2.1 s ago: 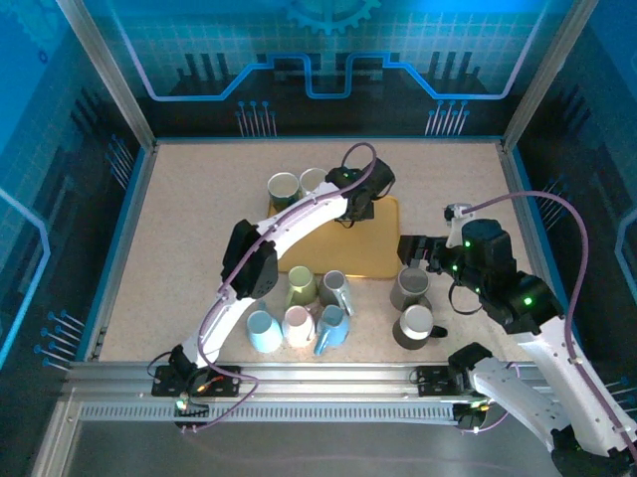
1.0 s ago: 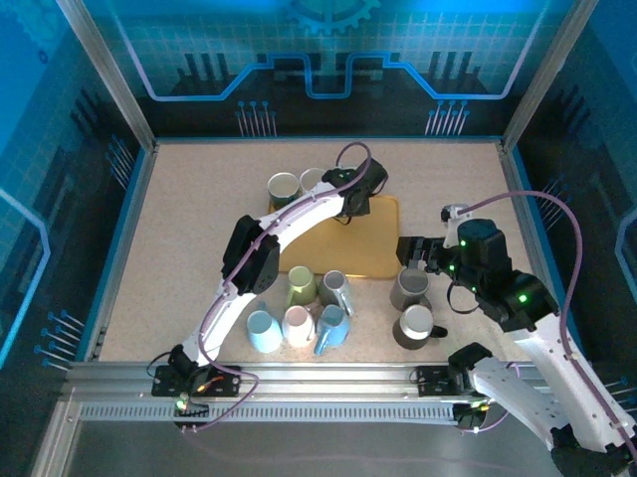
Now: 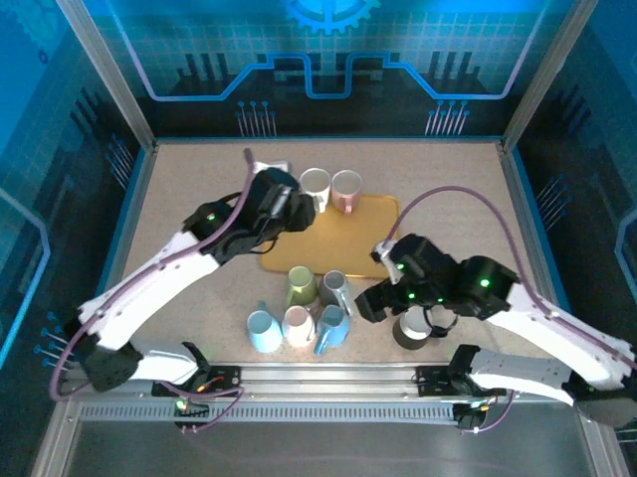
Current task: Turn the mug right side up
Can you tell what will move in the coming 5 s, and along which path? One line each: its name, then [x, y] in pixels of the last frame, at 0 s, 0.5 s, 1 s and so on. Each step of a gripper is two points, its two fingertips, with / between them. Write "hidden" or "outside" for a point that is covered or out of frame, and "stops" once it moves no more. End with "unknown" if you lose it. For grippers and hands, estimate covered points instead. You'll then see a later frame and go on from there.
blue flower mug: [332, 327] [332, 327] [332, 327] [334, 328] [337, 325] [342, 317] [328, 280] [321, 232] [318, 211] stops
robot's left gripper: [286, 207]/[308, 205] [235, 228]/[259, 227] [232, 223]/[255, 221] [230, 223]/[254, 221] [230, 223]/[253, 222] [229, 223]/[253, 222] [241, 231]/[264, 230] [278, 252]/[294, 247] [303, 239]/[309, 232] [307, 234]/[310, 231] [308, 233]/[308, 232]
robot's right gripper: [362, 302]/[392, 284] [329, 308]/[363, 311] [322, 309]/[355, 319] [322, 313]/[352, 323] [326, 317]/[350, 326] [341, 310]/[363, 316] [329, 276]/[347, 277] [330, 226]/[341, 229] [330, 210]/[334, 214] [328, 206]/[328, 212] [327, 209]/[326, 213]

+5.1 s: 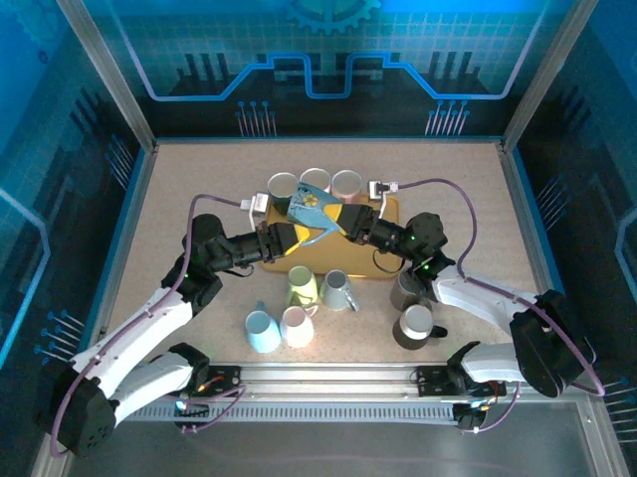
blue flower mug: [315, 210] [311, 206] [339, 194] [381, 192] [392, 199] [384, 200] stops
robot's left gripper: [308, 234]/[308, 232] [305, 233]/[305, 232] [324, 214]/[327, 215] [376, 207]/[380, 209] [382, 216]/[386, 217] [371, 219]/[376, 220] [368, 209]/[382, 212] [371, 211]/[390, 215] [321, 206]/[344, 209] [245, 235]/[268, 235] [240, 239]/[264, 240]
robot's right gripper: [327, 210]/[326, 213] [327, 208]/[325, 215] [370, 189]/[390, 199] [449, 198]/[486, 213] [441, 215]/[478, 228] [433, 221]/[470, 232] [427, 221]/[464, 230] [422, 220]/[460, 224] [372, 248]/[402, 234] [324, 288]/[345, 256] [328, 295]/[349, 266]

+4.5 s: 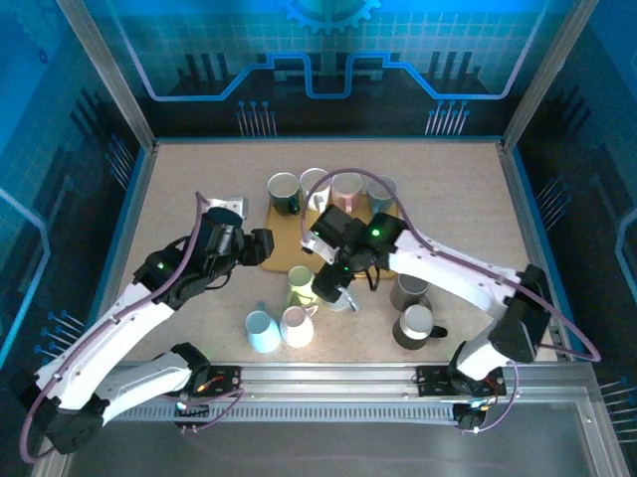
light gray mug: [336, 291] [336, 291] [336, 291] [338, 283] [339, 268] [349, 229] [352, 205] [350, 209] [345, 214] [332, 219] [287, 214]
robot's left gripper: [244, 236]/[268, 235] [240, 239]/[264, 240] [240, 239]/[264, 239] [239, 238]/[263, 239] [246, 241]/[271, 242] [291, 250]/[309, 251] [327, 245]/[334, 240] [338, 236]/[340, 233] [338, 236]/[339, 235] [323, 241]/[324, 241] [280, 235]/[284, 236]
robot's right gripper: [324, 288]/[345, 256] [328, 295]/[349, 266] [326, 301]/[347, 276] [332, 300]/[348, 282] [337, 274]/[356, 261] [349, 230]/[361, 233] [357, 207]/[358, 213] [357, 210]/[354, 216] [350, 216]/[346, 219] [351, 226]/[352, 226] [360, 235]/[384, 226]

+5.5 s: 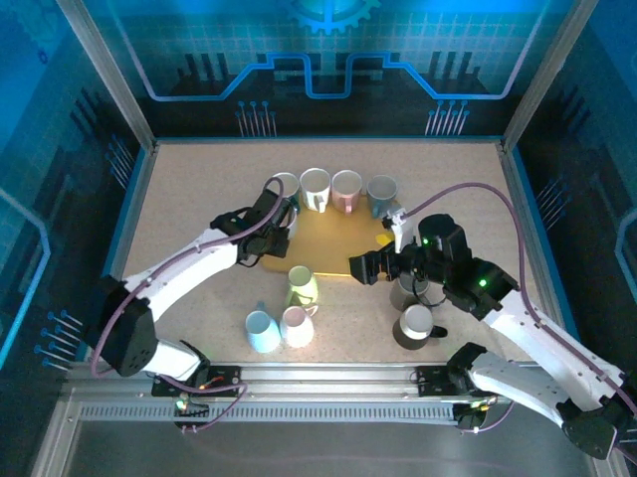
light green mug: [302, 286] [302, 286] [302, 286] [302, 286] [302, 286] [302, 286] [302, 286] [302, 286] [302, 286] [305, 281] [309, 255]
robot's left gripper: [273, 239]/[277, 240] [273, 235]/[277, 236] [268, 233]/[278, 235] [263, 230]/[277, 233] [255, 232]/[272, 234] [240, 238]/[259, 237] [233, 240]/[252, 239] stops
robot's right gripper: [349, 257]/[376, 239] [350, 261]/[376, 240] [348, 264]/[374, 243] [344, 270]/[369, 247] [318, 284]/[344, 256] [285, 269]/[322, 256] [288, 266]/[325, 276] [285, 272]/[320, 282] [290, 279]/[316, 286] [292, 272]/[318, 279] [299, 247]/[327, 255]

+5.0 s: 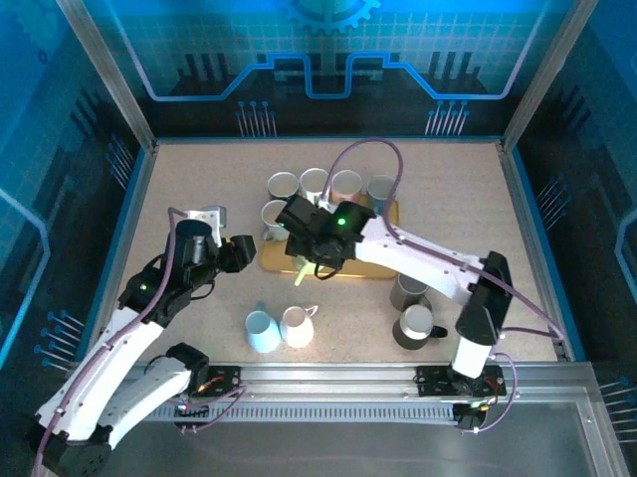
light green mug: [309, 255] [318, 235] [321, 232] [320, 232] [323, 226] [324, 221] [319, 218] [318, 224] [314, 230] [305, 231] [309, 233]
robot's left gripper: [231, 241]/[251, 240] [255, 241]/[275, 240] [289, 244]/[300, 242] [300, 242]/[308, 238] [302, 241]/[306, 236] [297, 249]/[305, 244] [309, 244]/[313, 238] [312, 244]/[313, 243] [303, 250]/[304, 250] [292, 249]/[296, 251] [297, 248]/[301, 249]
robot's right gripper: [299, 247]/[327, 255] [316, 228]/[339, 233] [323, 224]/[337, 229] [322, 224]/[331, 229] [324, 220]/[331, 226] [330, 214]/[337, 219] [325, 209]/[329, 216] [325, 218]/[327, 222] [325, 224]/[332, 226] [357, 218]/[384, 211] [367, 229]/[397, 218]

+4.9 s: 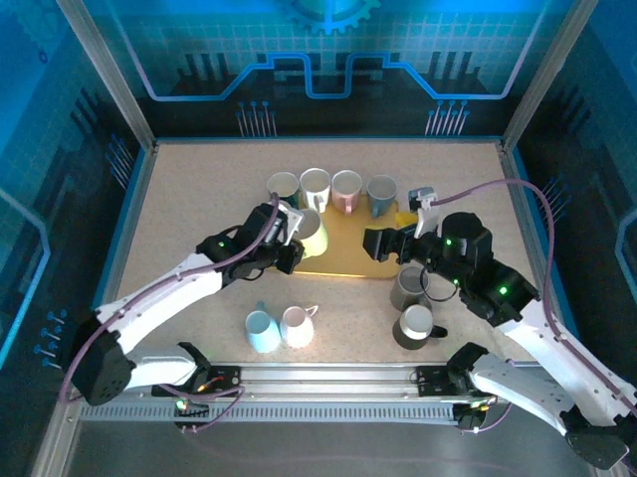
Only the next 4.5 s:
light green mug: [309, 234] [309, 229] [310, 224] [309, 219] stops
robot's left gripper: [296, 248]/[300, 250] [300, 246]/[304, 247] [301, 239]/[305, 241] [297, 235]/[301, 236] [294, 231]/[306, 234] [285, 228]/[300, 231] [235, 248]/[254, 250] [201, 252]/[222, 253] stops
robot's right gripper: [365, 227]/[395, 217] [367, 232]/[398, 220] [367, 238]/[398, 225] [366, 237]/[397, 224] [365, 237]/[396, 223] [334, 261]/[353, 229] [313, 329]/[289, 294] [309, 335]/[282, 307] [308, 337]/[285, 312] [305, 335]/[288, 315]

